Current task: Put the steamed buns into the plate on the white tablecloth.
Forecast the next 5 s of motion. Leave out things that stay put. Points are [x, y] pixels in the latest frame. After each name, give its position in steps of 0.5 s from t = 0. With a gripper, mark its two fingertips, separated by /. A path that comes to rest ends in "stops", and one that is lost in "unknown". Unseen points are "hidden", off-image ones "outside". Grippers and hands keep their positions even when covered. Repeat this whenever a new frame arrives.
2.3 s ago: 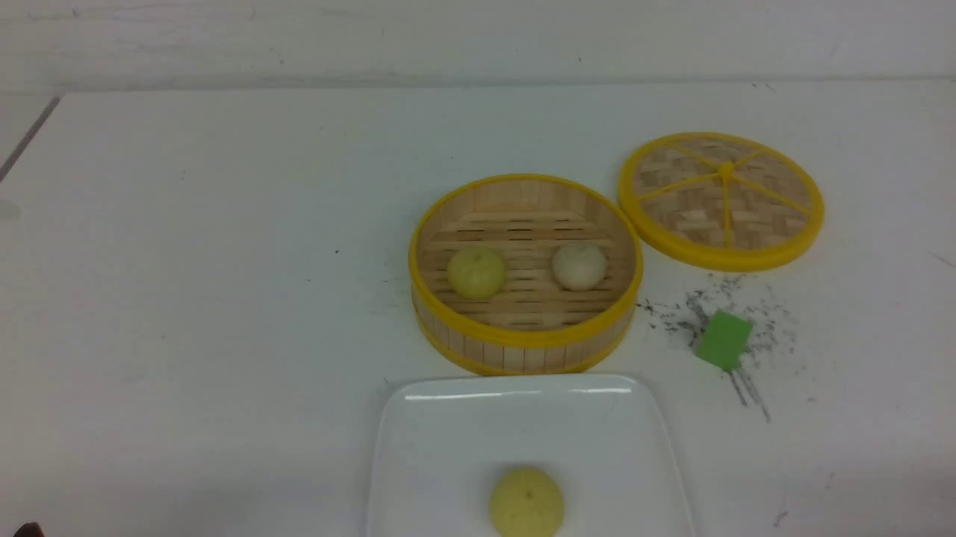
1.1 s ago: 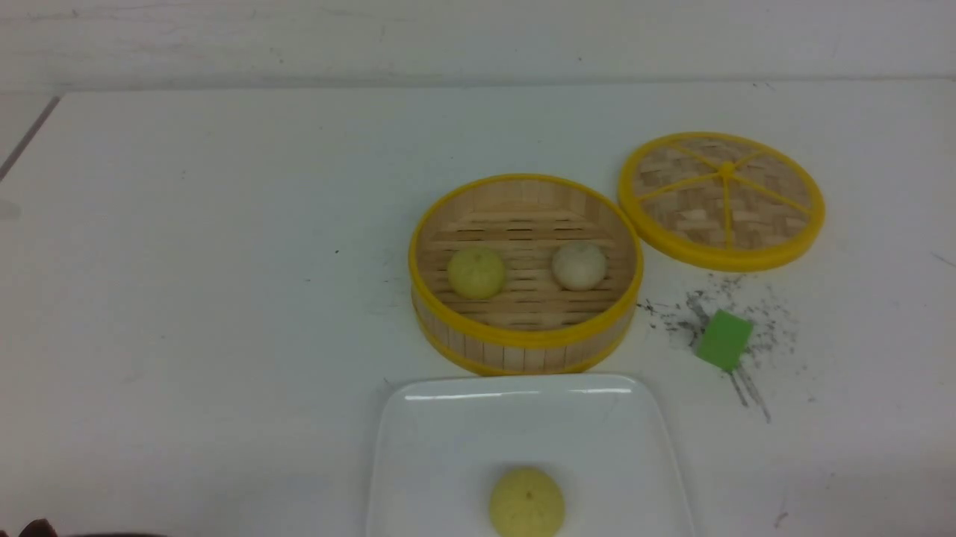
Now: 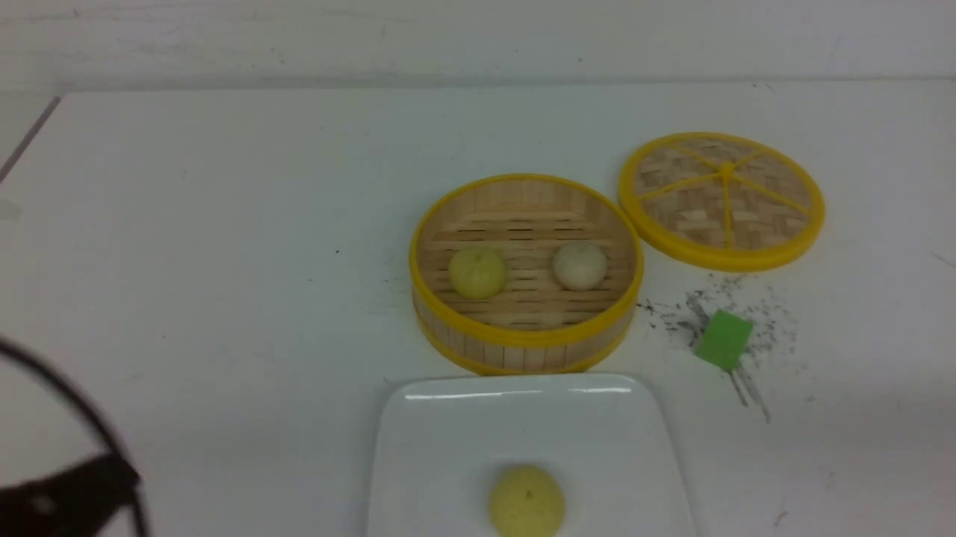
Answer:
white steamed bun: [580, 265] [580, 265] [580, 265] [586, 265] [592, 264] [659, 345] [603, 479] [611, 469] [618, 459] stops
robot's left gripper: [104, 463]/[106, 460] outside outside outside outside outside [184, 531]/[207, 518] [163, 431]/[194, 415] [204, 380]/[210, 378] [408, 304]/[417, 304] [457, 260]/[507, 266]
robot's right gripper: outside [841, 399]/[844, 400] [625, 271]/[630, 271] [548, 230]/[584, 221] [566, 236]/[571, 235] [625, 293]/[629, 292] [558, 442]/[583, 437] [601, 341]/[659, 321] [906, 352]/[906, 352] outside outside

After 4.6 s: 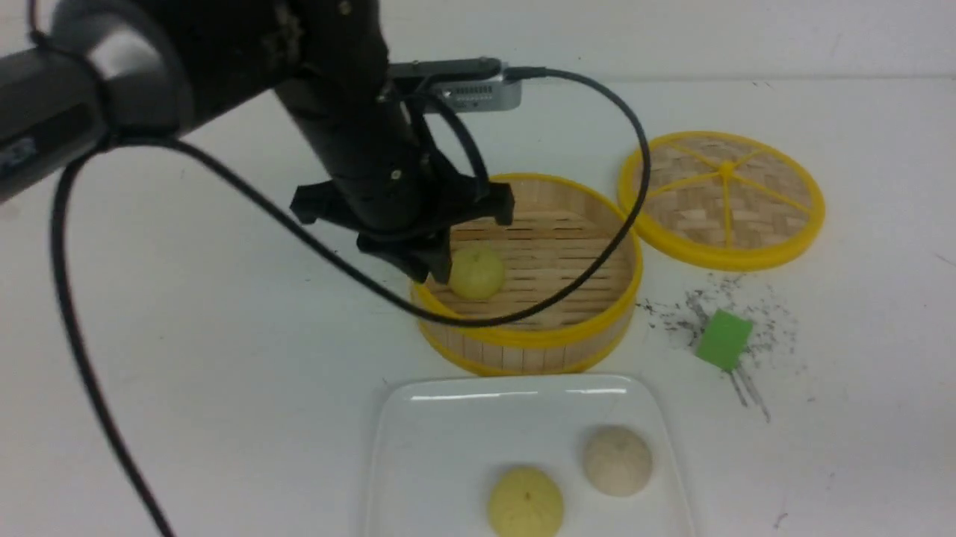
yellow steamed bun: [476, 272] [476, 272] [491, 273] [459, 173] [434, 397] [429, 468] stops
robot's left gripper: [426, 277]/[442, 277] [455, 258]/[505, 267] [490, 265]/[493, 265] [443, 144]/[445, 144] [416, 429]/[422, 430] [404, 448]/[455, 452] [402, 336]/[458, 343] [422, 332]/[438, 334] [428, 332]/[429, 332] [428, 329]/[428, 330] [422, 322]/[424, 322]

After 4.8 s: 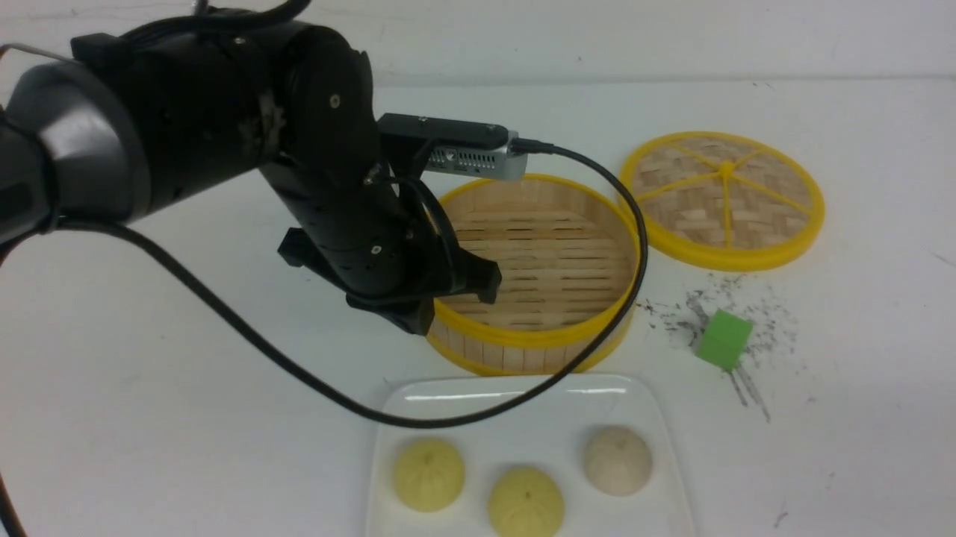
robot's left gripper: [422, 322]/[424, 322] [418, 320]/[420, 320] [346, 223]/[348, 224] [58, 186]/[63, 188] [59, 439]/[64, 439] [151, 483]/[156, 482] [144, 471]/[152, 472] [72, 490]/[83, 490] outside stops

